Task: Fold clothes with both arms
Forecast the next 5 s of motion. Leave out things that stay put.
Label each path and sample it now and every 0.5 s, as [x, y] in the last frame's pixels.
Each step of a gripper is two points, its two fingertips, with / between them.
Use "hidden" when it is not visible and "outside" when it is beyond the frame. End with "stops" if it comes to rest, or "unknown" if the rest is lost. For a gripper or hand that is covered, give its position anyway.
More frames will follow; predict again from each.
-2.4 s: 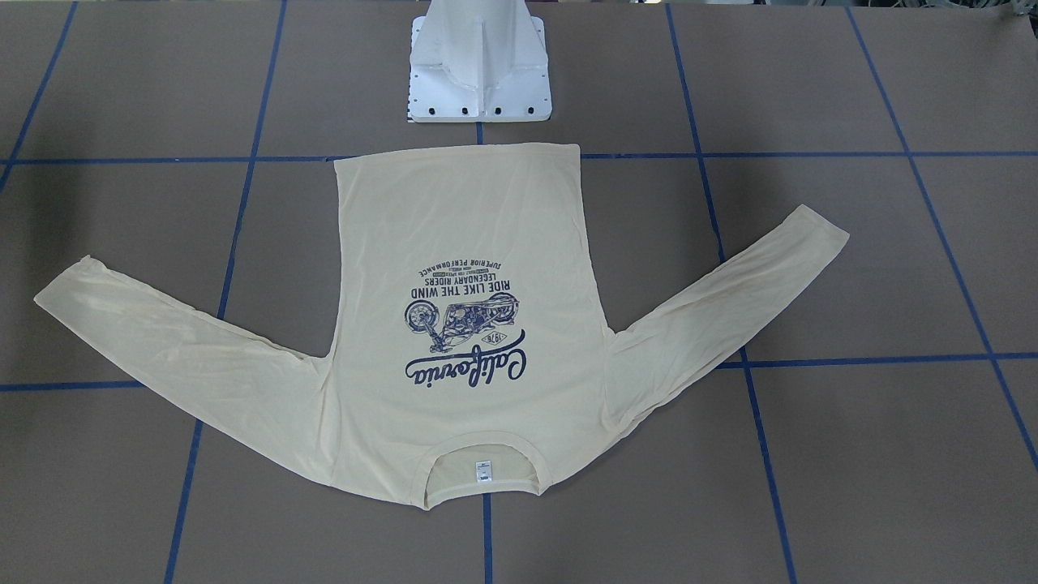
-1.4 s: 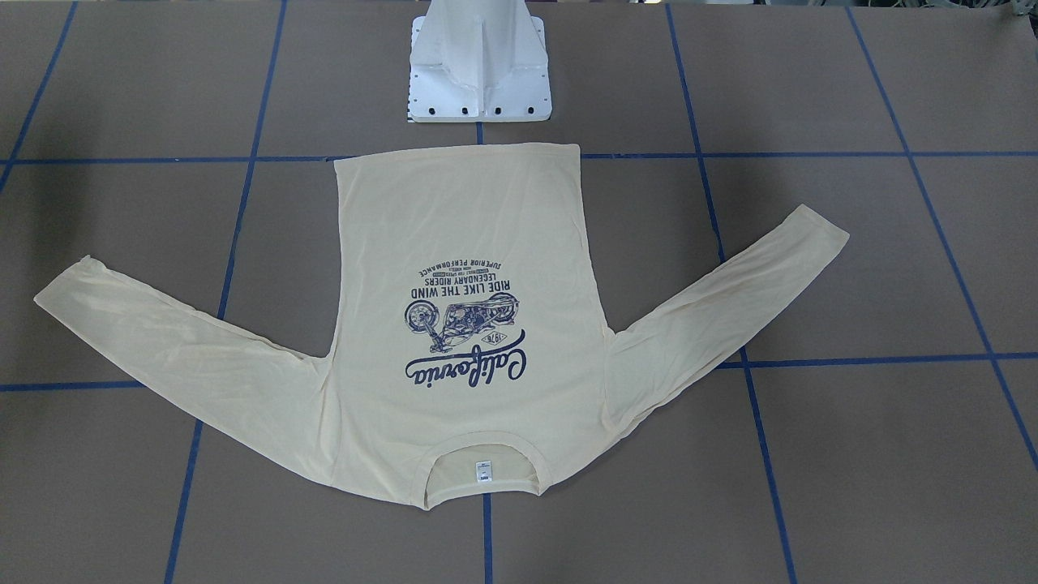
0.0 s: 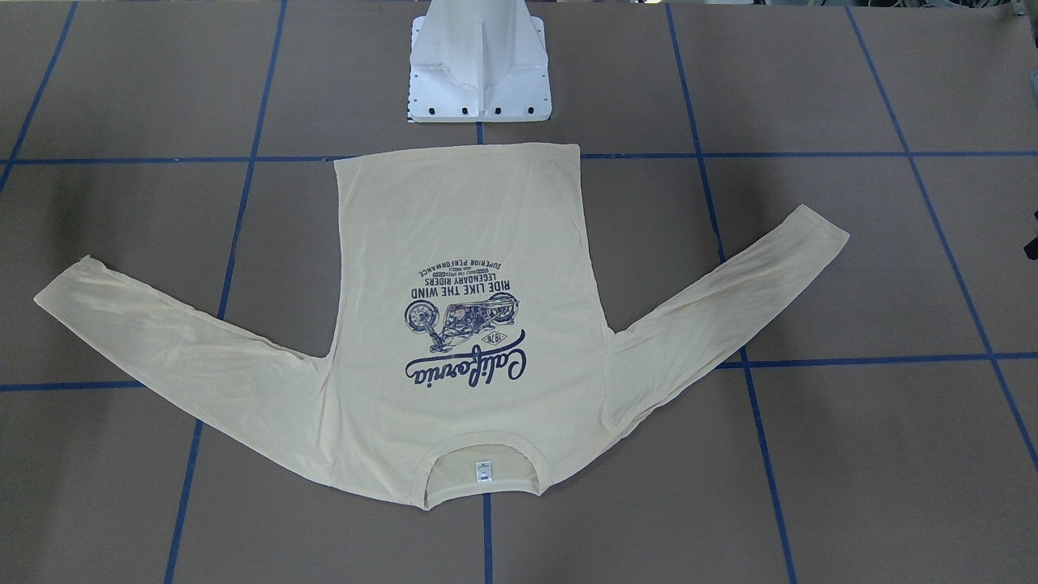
robot's right gripper: outside [5, 286]/outside [16, 295]/outside [42, 293]/outside [60, 302]/[16, 295] [61, 301]/[19, 294] [56, 299]/[23, 293] [55, 299]/[23, 293] [52, 299]/[27, 294] [47, 300]/[47, 300] [62, 296]/[62, 296]

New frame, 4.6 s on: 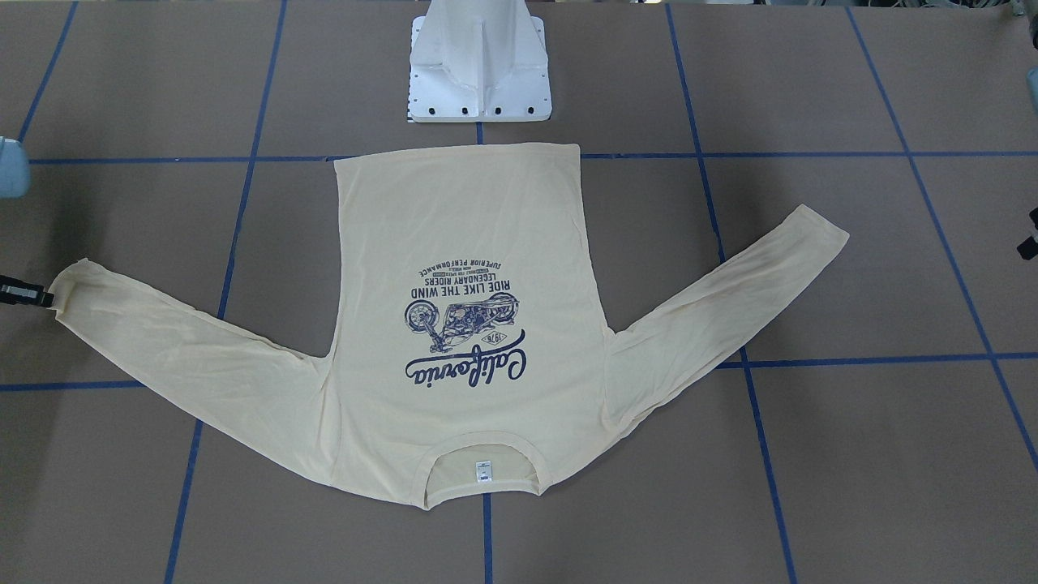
cream long-sleeve shirt: [457, 326] [460, 326] [467, 327] [481, 330] [494, 332] [501, 326] stops
robot's left gripper: outside/[1023, 256] outside/[1022, 255] outside/[1020, 255] outside/[1020, 255] outside/[1020, 256] outside/[1021, 257] outside/[1021, 259] outside/[1021, 259] outside/[1021, 259] outside/[983, 261] [941, 262]/[893, 246]
robot's right gripper: [50, 301]/[50, 301] [68, 297]/[68, 297] [161, 319]/[161, 319] [322, 332]/[322, 332] [456, 343]/[456, 343] [553, 324]/[553, 324] [590, 321]/[590, 321] [612, 313]/[612, 313] [623, 314]/[623, 314] [652, 321]/[612, 319] [558, 322]/[505, 315]

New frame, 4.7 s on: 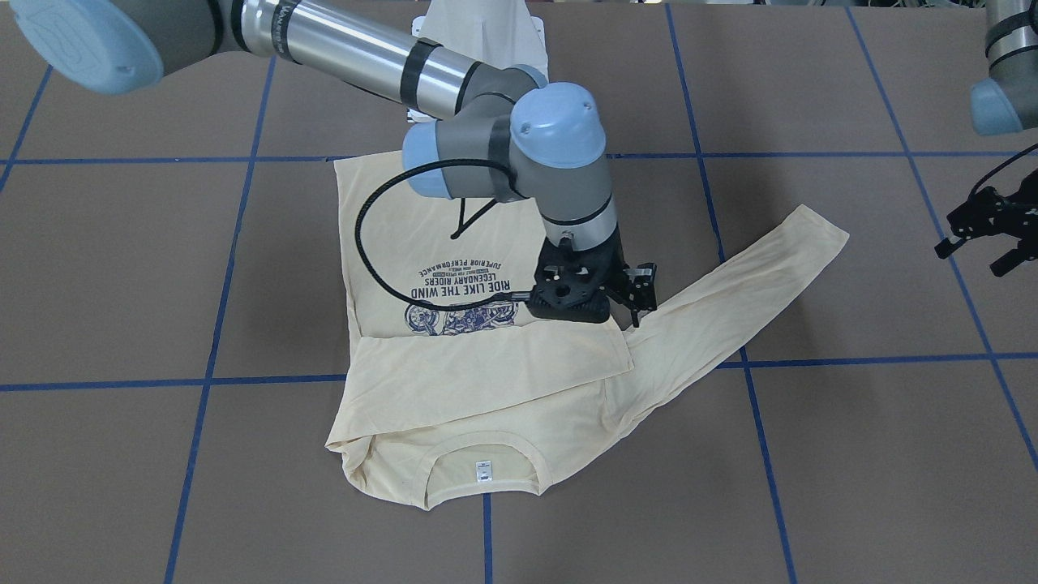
robot's left gripper: [993, 273]/[940, 256] [911, 248]/[867, 234] [875, 231]/[842, 222] [862, 234]/[833, 226] [863, 244]/[836, 238] [855, 244]/[832, 239] [851, 243]/[829, 238] [841, 241]/[835, 239] [811, 238]/[810, 237] [713, 291]/[712, 290] [561, 295]/[561, 295]
robot's right gripper: [637, 323]/[579, 318] [477, 319]/[427, 311] [390, 315]/[342, 305] [375, 317]/[329, 307] [374, 318]/[328, 308] [374, 318]/[329, 308] [375, 317]/[329, 307] [376, 317]/[330, 307] [365, 320]/[320, 309] [309, 326]/[265, 315] [264, 335]/[220, 324]

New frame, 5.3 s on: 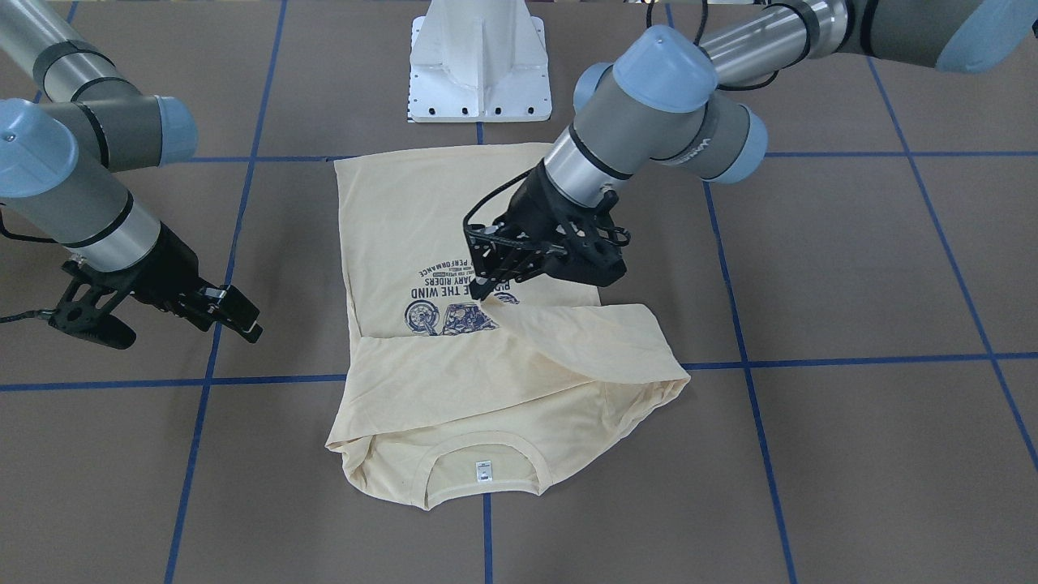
robot's left gripper: [479, 295]/[479, 295] [410, 295]/[410, 295] [385, 298]/[385, 298] [366, 296]/[365, 296] [358, 302]/[357, 302] [387, 300]/[338, 294] [505, 269]/[452, 257] [547, 241]/[496, 230] [565, 231]/[515, 219] [564, 219]/[514, 204] [568, 217]/[517, 203]
robot's right gripper: [257, 337]/[212, 327] [254, 338]/[210, 328] [247, 337]/[203, 326] [243, 336]/[200, 325] [244, 337]/[200, 326] [254, 337]/[207, 325] [327, 295]/[282, 281] [347, 235]/[308, 221] [352, 203]/[319, 187] [359, 174]/[334, 162] [349, 168]/[325, 157]

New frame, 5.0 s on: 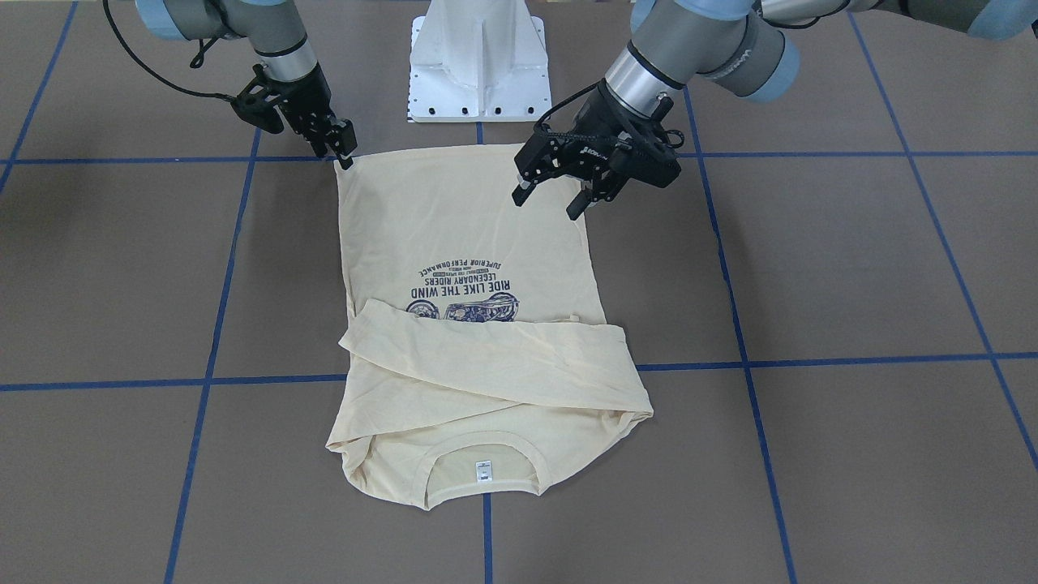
robot's left gripper: [568, 217]/[517, 203] [572, 217]/[522, 203] [575, 217]/[525, 203] [575, 217]/[525, 204] [578, 216]/[528, 203] [583, 212]/[534, 198] [618, 176]/[573, 166] [599, 141]/[559, 140] [592, 132]/[557, 134] [586, 133]/[559, 136] [583, 137]/[558, 140]
robot's right gripper: [348, 168]/[325, 157] [347, 169]/[325, 159] [350, 167]/[327, 157] [350, 166]/[329, 157] [344, 162]/[342, 162] [341, 154]/[341, 154] [340, 132]/[340, 132] [333, 122]/[333, 122] stops

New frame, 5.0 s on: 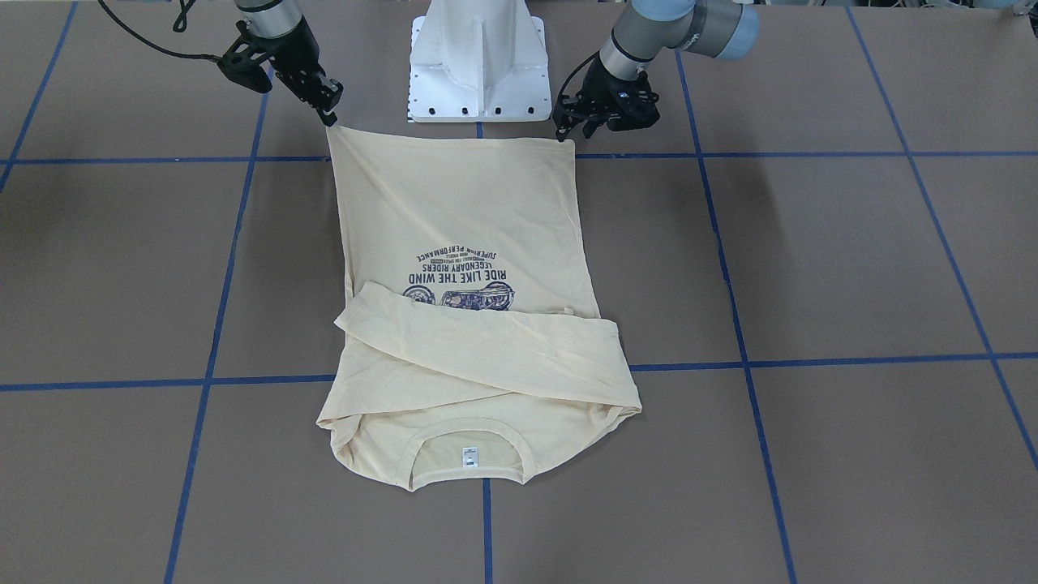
cream long-sleeve shirt: [469, 313] [469, 313] [469, 313] [469, 312] [469, 305] [470, 313] [472, 334] [474, 355] [475, 368] stops
robot's left gripper: [583, 137]/[558, 140] [580, 139]/[558, 142] [577, 142]/[561, 144] [568, 146]/[568, 146] [557, 118]/[557, 118] [569, 106]/[568, 106] [603, 210]/[603, 210] [624, 280]/[624, 280] [633, 330]/[633, 330] [634, 376]/[633, 376] [637, 398]/[636, 398]
robot's right gripper: [332, 124]/[332, 124] [332, 125]/[332, 125] [332, 125]/[332, 125] [332, 125]/[332, 125] [333, 120]/[333, 120] [322, 139]/[322, 139] [334, 217]/[334, 217] [325, 312]/[325, 312] [319, 384]/[319, 384] [313, 432]/[313, 432] [324, 441]/[324, 441]

